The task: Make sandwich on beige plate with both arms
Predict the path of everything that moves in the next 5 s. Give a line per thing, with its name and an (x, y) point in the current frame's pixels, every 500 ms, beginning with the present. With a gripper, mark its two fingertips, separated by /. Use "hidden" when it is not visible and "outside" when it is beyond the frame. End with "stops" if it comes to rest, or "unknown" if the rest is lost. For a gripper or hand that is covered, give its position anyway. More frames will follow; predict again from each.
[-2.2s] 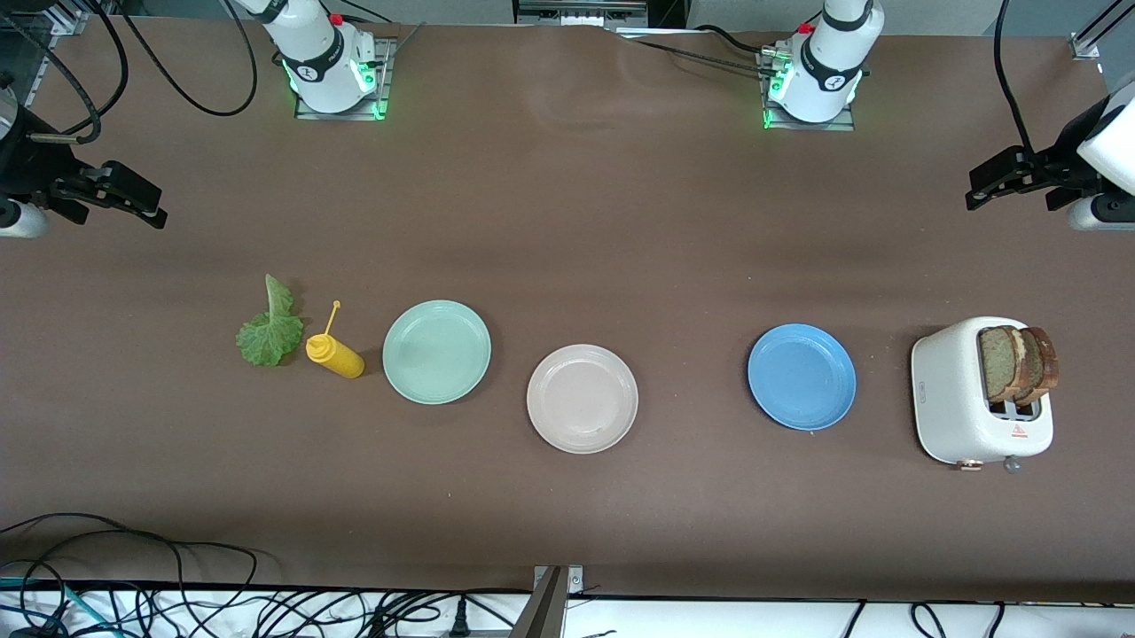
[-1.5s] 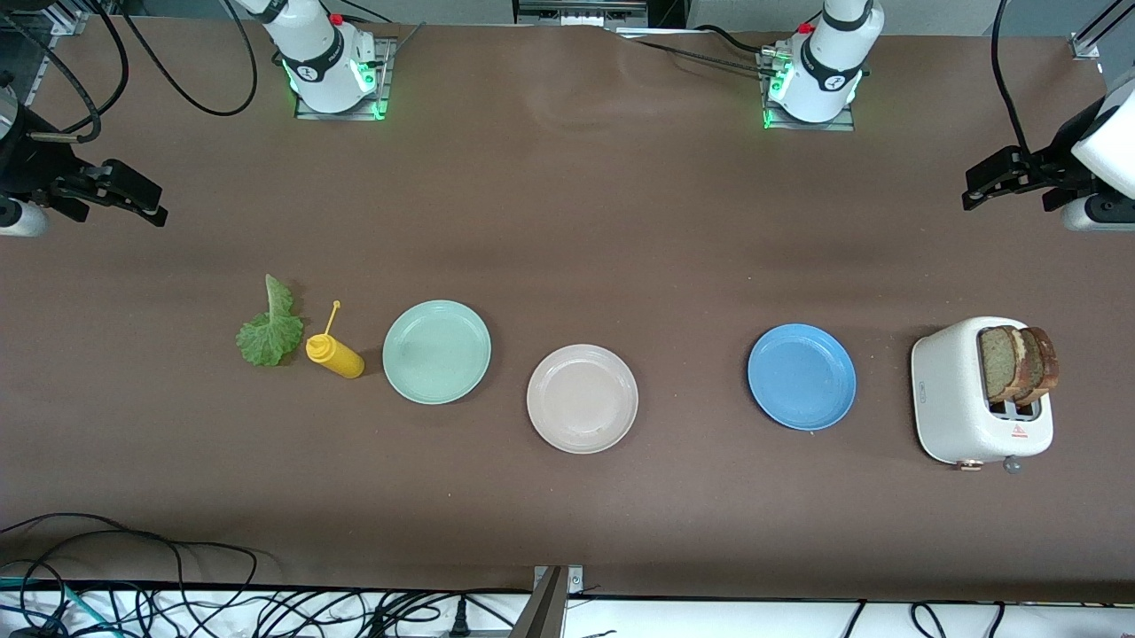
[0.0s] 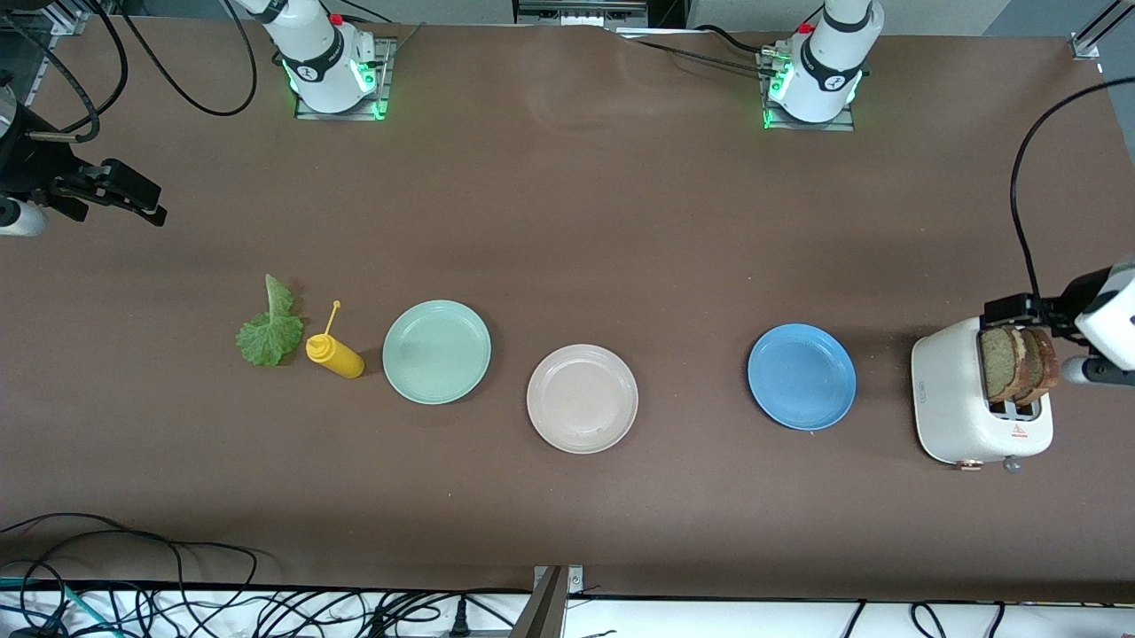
light bread slice: (1004, 363) (1004, 363) (1004, 363) (1004, 363) (1004, 363) (1004, 363) (1007, 362) (1014, 359) (1020, 356) (956, 358) (849, 358)
robot's left gripper: (984, 321)/(1050, 328) (980, 353)/(1043, 359) (990, 368)/(1052, 374) (984, 379)/(1045, 385) (970, 382)/(1029, 388) (971, 379)/(1018, 383) (1000, 374)/(1013, 375) (1006, 372)/(1015, 372) (1040, 360)/(1047, 361) (1002, 362)/(1007, 362) (865, 363)/(869, 363)

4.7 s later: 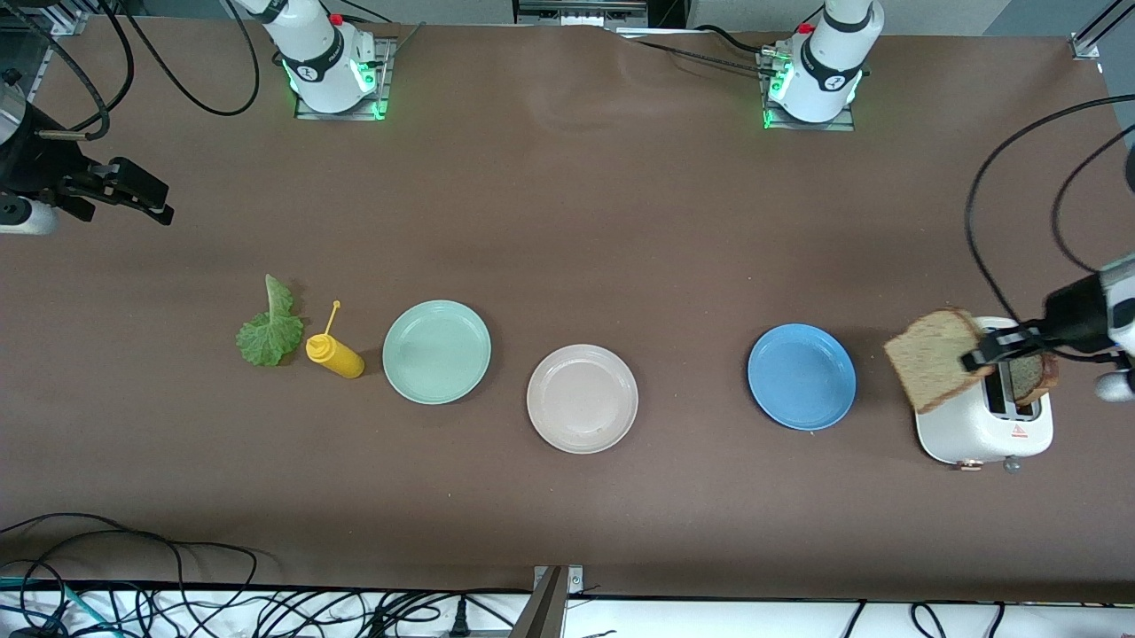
light bread slice: (936, 358) (810, 358) (712, 358) (631, 369) (589, 385) (579, 401) stops
robot's left gripper: (961, 364)/(966, 363) (836, 366)/(839, 365) (734, 371)/(736, 370) (646, 382)/(648, 380) (612, 393)/(613, 391) (604, 411)/(605, 408) (613, 421)/(626, 412) (648, 437)/(665, 428) (717, 438)/(746, 426) (792, 417)/(831, 407) (879, 374)/(932, 366)
robot's right gripper: (94, 215)/(166, 219) (93, 215)/(166, 219) (90, 215)/(163, 219) (90, 215)/(162, 219) (90, 215)/(162, 219) (90, 215)/(162, 219) (90, 214)/(162, 219) (90, 214)/(163, 218) (94, 219)/(166, 223) (129, 252)/(194, 255) (188, 285)/(242, 289)

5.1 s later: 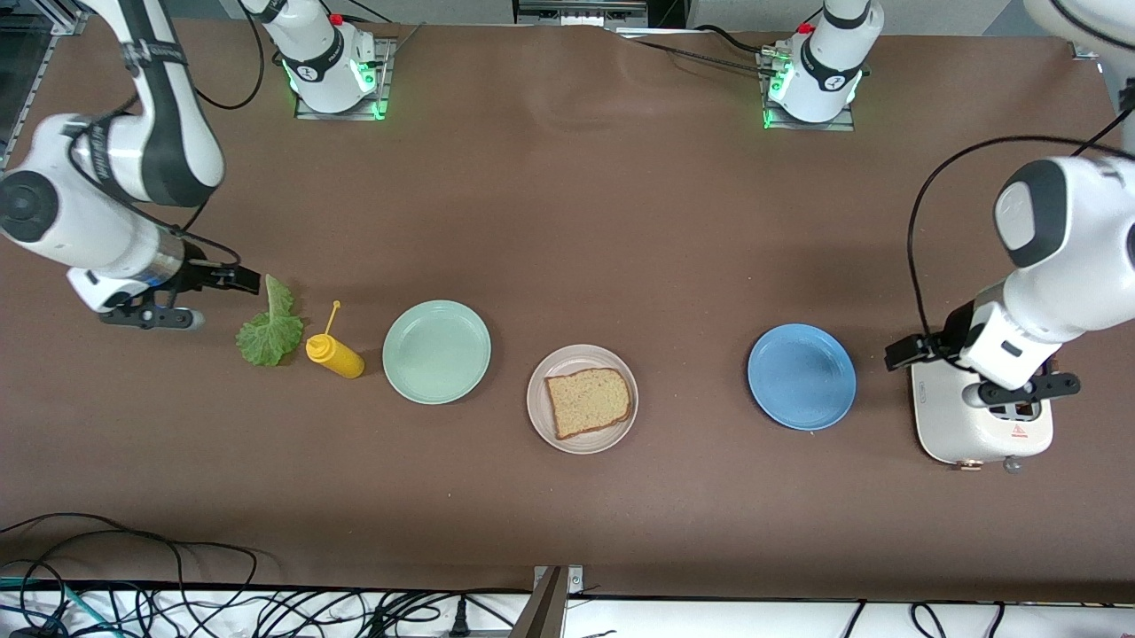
dark-crusted bread slice: hidden hidden (1030, 365) (1030, 365) (1030, 365) (1027, 367) (1037, 372) (1050, 378) (1014, 381) (965, 380) (931, 375)
green lettuce leaf: (271, 328) (271, 328) (271, 328) (271, 328) (262, 330) (245, 333) (285, 330) (361, 328) (445, 370) (499, 384) (545, 386)
robot's left gripper: (890, 362)/(945, 355) (941, 330)/(1002, 329) (1014, 325)/(1079, 328) (1009, 356)/(1072, 359) (1018, 364)/(1050, 366) (1023, 368)/(1032, 368) (1039, 371)/(1045, 371) (1068, 375)/(1075, 375) (1027, 374)/(1033, 374) (972, 375)/(978, 374) (943, 371)/(949, 371)
robot's right gripper: (202, 286)/(254, 290) (232, 303)/(278, 307) (245, 305)/(283, 309) (266, 306)/(274, 307) (264, 308)/(266, 308) (246, 307)/(248, 307) (298, 302)/(300, 303) (387, 300)/(389, 302) (466, 363)/(466, 365) (528, 372)/(528, 374) (573, 375)/(573, 377)

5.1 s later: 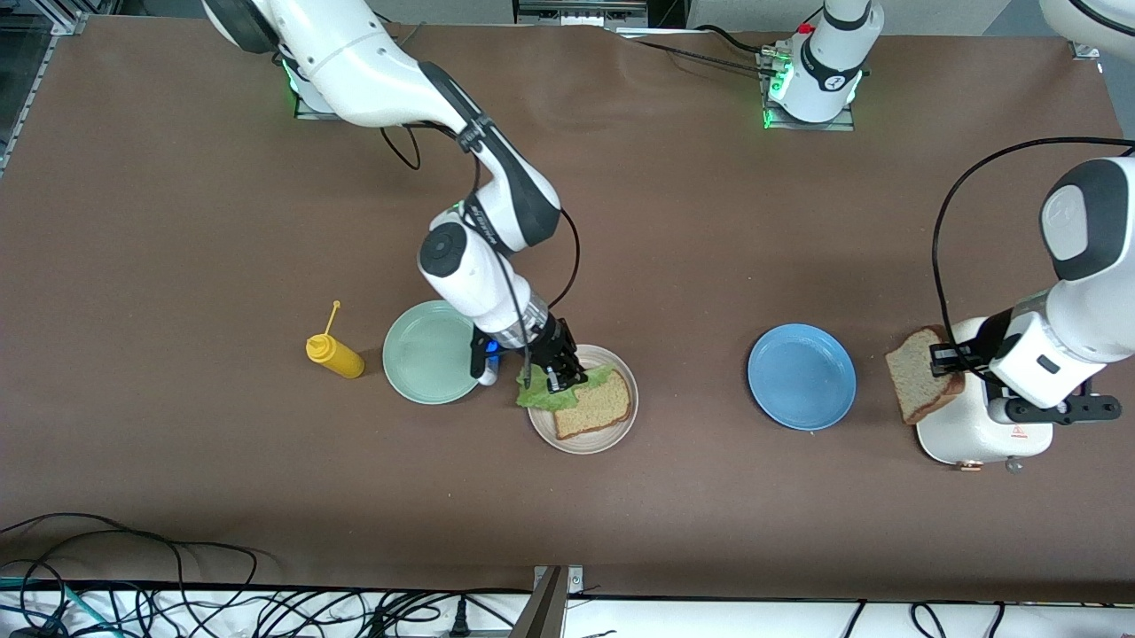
dark-crusted bread slice: (924, 374) (897, 369) (885, 369) stops
green lettuce leaf: (557, 386) (575, 385) stops
robot's left gripper: (934, 369)/(940, 368) (904, 364)/(910, 364) (896, 366)/(901, 366) (889, 366)/(895, 366) stops
robot's right gripper: (581, 378)/(581, 380) (588, 369)/(590, 387) (558, 348)/(569, 394) (459, 324)/(497, 362) (382, 301)/(438, 319) (259, 294)/(319, 288) (220, 304)/(265, 278) (239, 337)/(265, 298) (274, 366)/(291, 321) (306, 377)/(320, 331) (335, 376)/(346, 330)

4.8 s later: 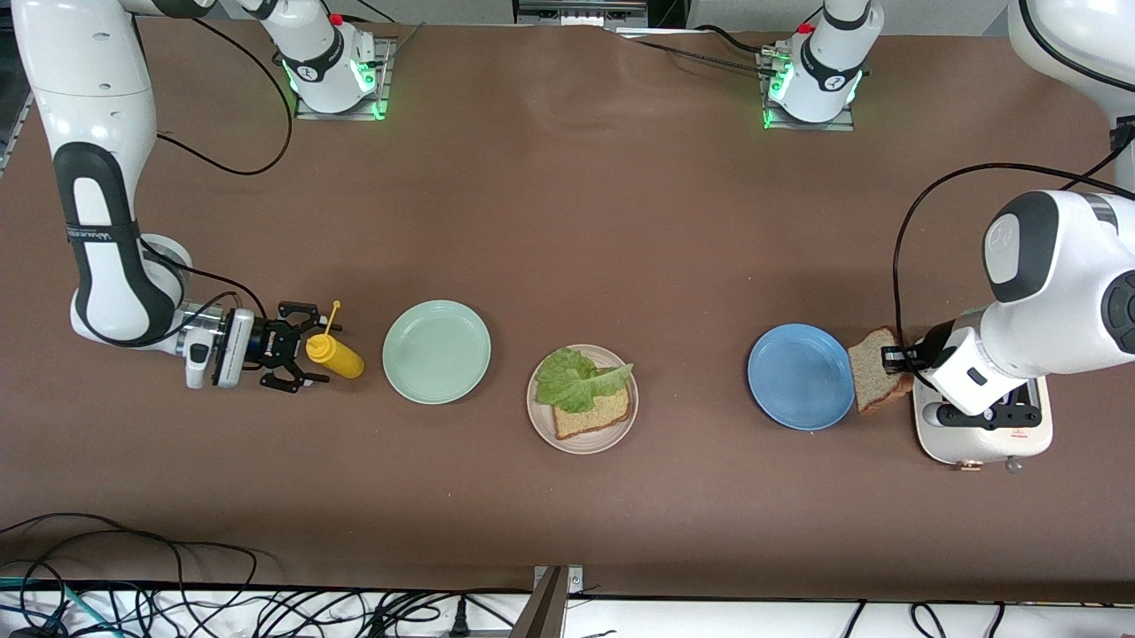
dark-crusted bread slice: (881, 369) (872, 372) (869, 377) (872, 386) (874, 388) (881, 390) (876, 390) (876, 390) (870, 388) (858, 386) (812, 377)
yellow mustard bottle: (333, 354) (337, 352) (338, 354) (344, 365) (401, 368) (438, 346) (465, 358) (489, 358) (480, 363) (452, 372) (408, 376)
robot's left gripper: (888, 366)/(893, 366) (878, 366)/(883, 366) (884, 372)/(888, 372) (891, 382)/(894, 381) (898, 385)/(900, 384) (907, 387)/(907, 386) (903, 386)/(903, 385) (903, 386)/(903, 385) (898, 385)/(898, 384) (896, 383)/(896, 383) (832, 370)/(833, 371)
robot's right gripper: (329, 377)/(341, 330) (346, 367)/(352, 341) (349, 360)/(350, 353) (355, 370)/(357, 364) (400, 370)/(401, 367) (456, 354)/(457, 351) (466, 368)/(468, 365) (487, 368)/(488, 365) (478, 374)/(479, 371) (443, 385)/(445, 381) (405, 383)/(407, 379)

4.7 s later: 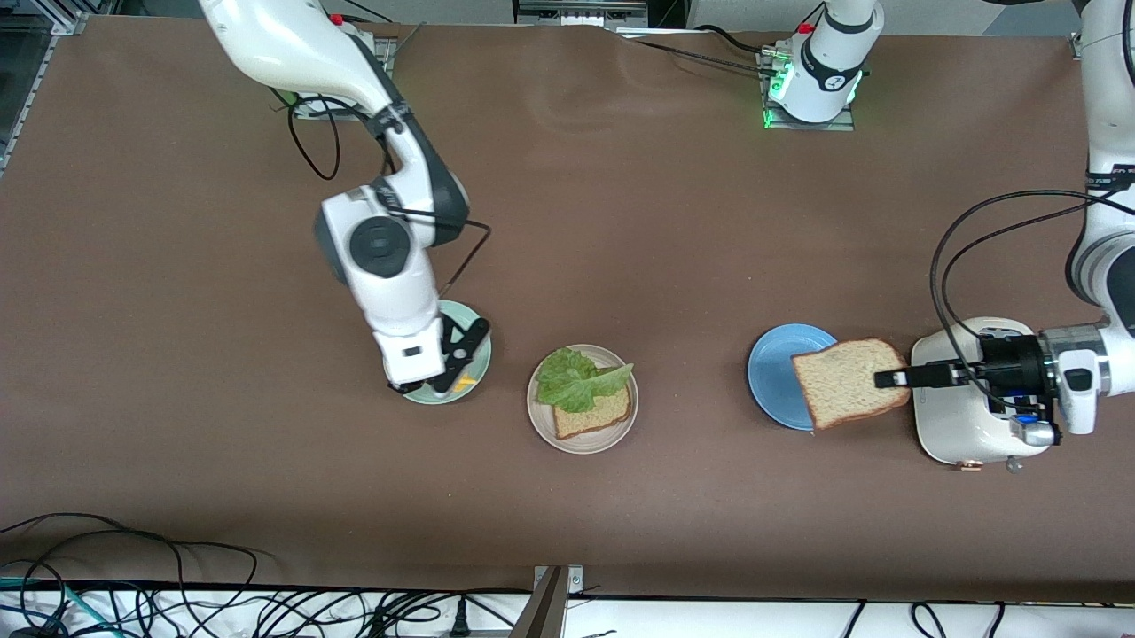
dark-crusted bread slice: (851, 385) (774, 370) (706, 370) (648, 376) (620, 377) (591, 379) (587, 382) (587, 385) (590, 388) (597, 393) (598, 393)
yellow mustard bottle: (438, 376) (378, 376) (339, 366) (316, 354) (322, 353) stops
robot's left gripper: (874, 379)/(875, 379) (791, 364)/(793, 364) (720, 372)/(722, 372) (656, 373)/(659, 373) (603, 371)/(606, 370) (597, 375)/(600, 374) (590, 374)/(593, 373) (585, 376)/(591, 375) (608, 400)/(637, 394) (648, 420)/(682, 413) (707, 433)/(745, 428)
robot's right gripper: (427, 381)/(429, 378) (381, 384)/(384, 380) (342, 369)/(343, 365) (334, 361)/(334, 357) (343, 360)/(343, 356) (342, 366)/(345, 349) (294, 380)/(305, 333) (225, 365)/(243, 317) (166, 351)/(201, 307) (148, 315)/(199, 289) (187, 279)/(244, 277)

